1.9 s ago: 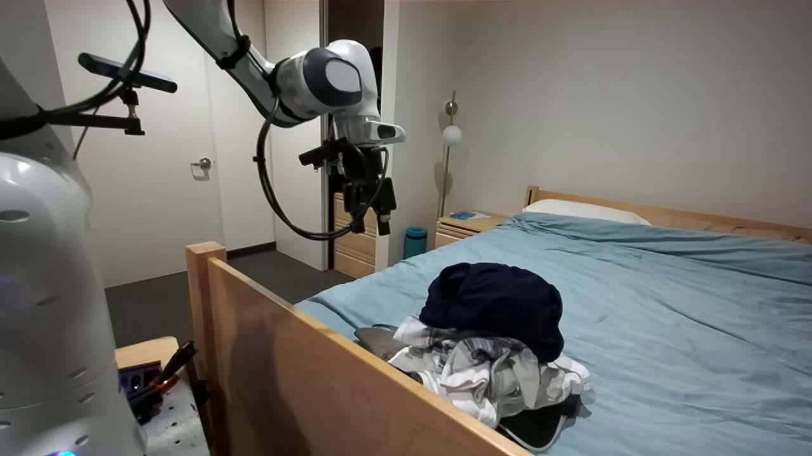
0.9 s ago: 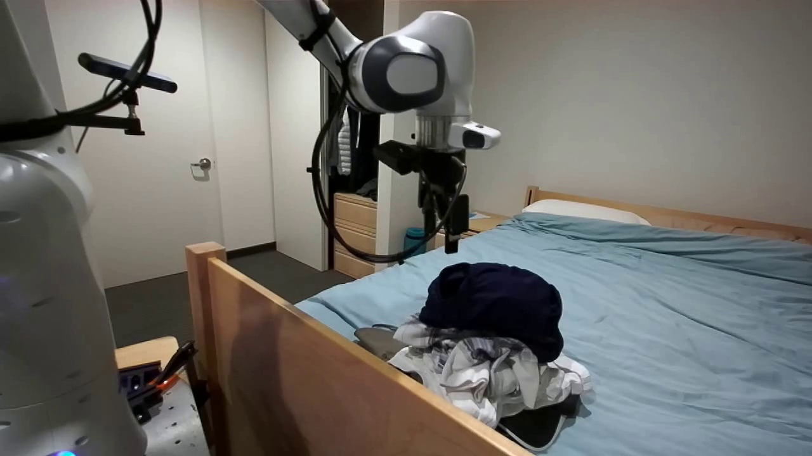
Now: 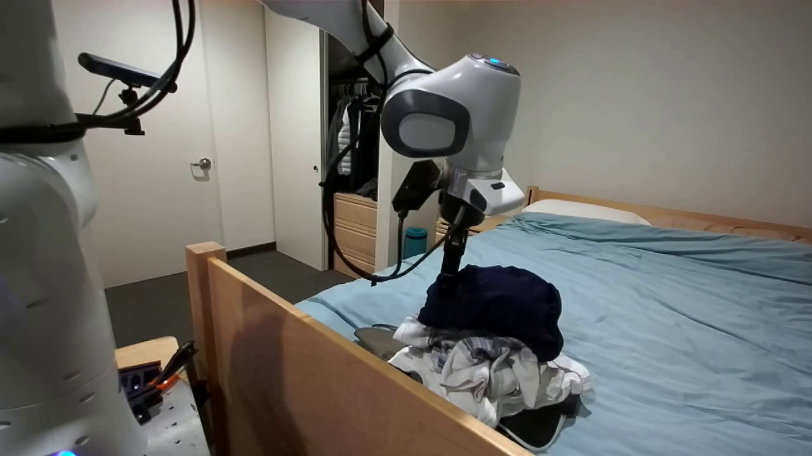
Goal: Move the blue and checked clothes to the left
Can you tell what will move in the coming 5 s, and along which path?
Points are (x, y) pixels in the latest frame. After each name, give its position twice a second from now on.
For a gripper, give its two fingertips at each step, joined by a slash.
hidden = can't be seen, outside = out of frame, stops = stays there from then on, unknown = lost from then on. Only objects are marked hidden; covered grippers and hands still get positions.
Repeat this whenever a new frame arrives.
navy blue garment: (491, 308) (491, 308) (492, 305) (495, 306) (496, 301) (471, 265) (413, 231) (388, 239) (378, 240) (366, 250) (356, 266)
gripper: (447, 281)/(454, 252) (443, 284)/(458, 252) (465, 281)/(479, 247) (474, 296)/(484, 271) (476, 286)/(479, 277) (457, 239)/(457, 236) (412, 190)/(411, 188) (386, 195)/(384, 194) (375, 193)/(373, 192) (364, 197)/(362, 196) (358, 195)/(356, 195)

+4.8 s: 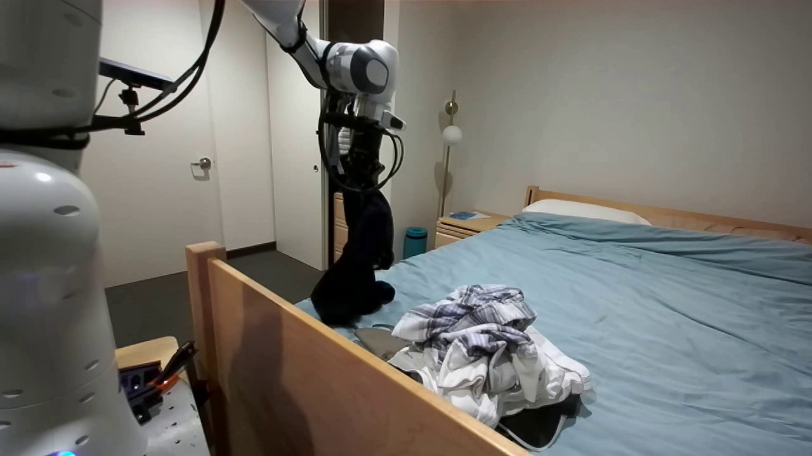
navy blue garment: (355, 266) (356, 266) (357, 266) (357, 281) (358, 296) stops
gripper: (357, 196)/(354, 196) (358, 196)/(356, 195) (358, 196)/(356, 195) (359, 196)/(355, 195) (371, 205)/(355, 199) (389, 216)/(367, 204) (403, 235)/(387, 218) (429, 236)/(411, 225) (432, 226)/(414, 218) (466, 252)/(448, 243) (491, 289)/(471, 277)

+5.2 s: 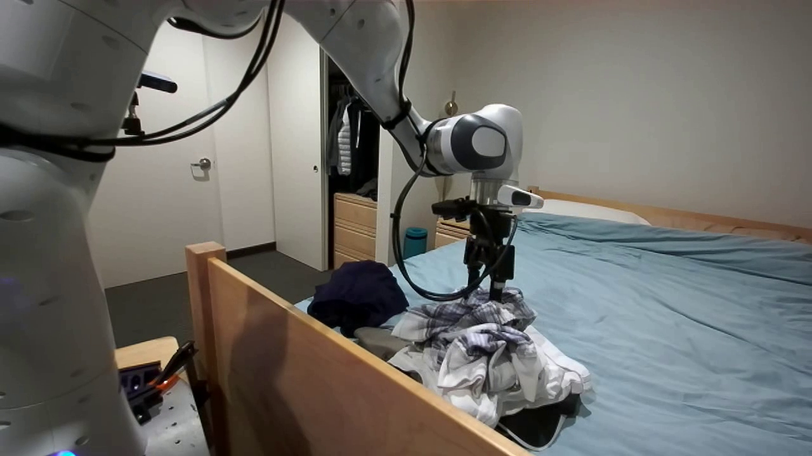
checked shirt: (467, 319) (465, 325) (458, 336) (457, 326) (459, 323) (472, 330) (477, 339) (479, 349) (481, 355) stops
gripper: (494, 300)/(474, 288) (467, 324)/(461, 306) (449, 344)/(461, 323) (443, 311)/(452, 299) (448, 306)/(450, 304) (466, 315)/(468, 313) (491, 311)/(494, 310) (461, 322)/(477, 318) (457, 326)/(486, 324) (449, 341)/(477, 342) (458, 347)/(479, 348)

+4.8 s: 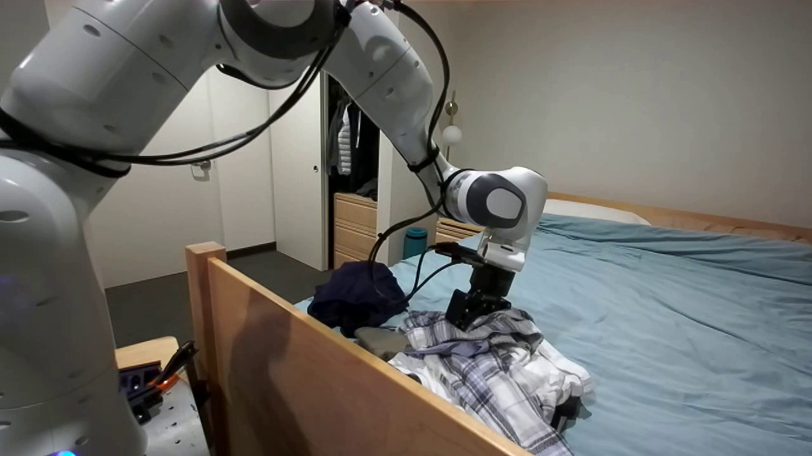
checked shirt: (481, 362) (485, 358) (488, 354) (482, 334) (455, 283) (428, 233) (374, 165) (329, 130) (355, 146) (376, 195) (385, 232)
gripper: (453, 346)/(479, 348) (466, 345)/(478, 346) (473, 341)/(476, 341) (479, 301)/(481, 300) (465, 212)/(467, 211) (409, 132)/(410, 132) (351, 51)/(351, 52) (322, 13)/(321, 15) (367, 52)/(365, 53) (398, 137)/(396, 138) (396, 185)/(394, 185)

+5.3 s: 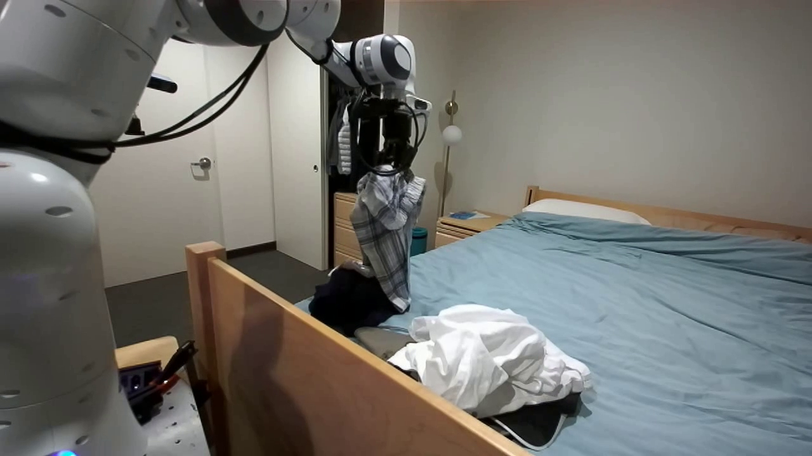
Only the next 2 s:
checked shirt: (386, 236) (371, 263) (364, 284) stops
gripper: (397, 186)/(395, 186) (376, 230)/(373, 230) (355, 274)/(353, 273) (354, 283)/(348, 279) (353, 267)/(333, 260)

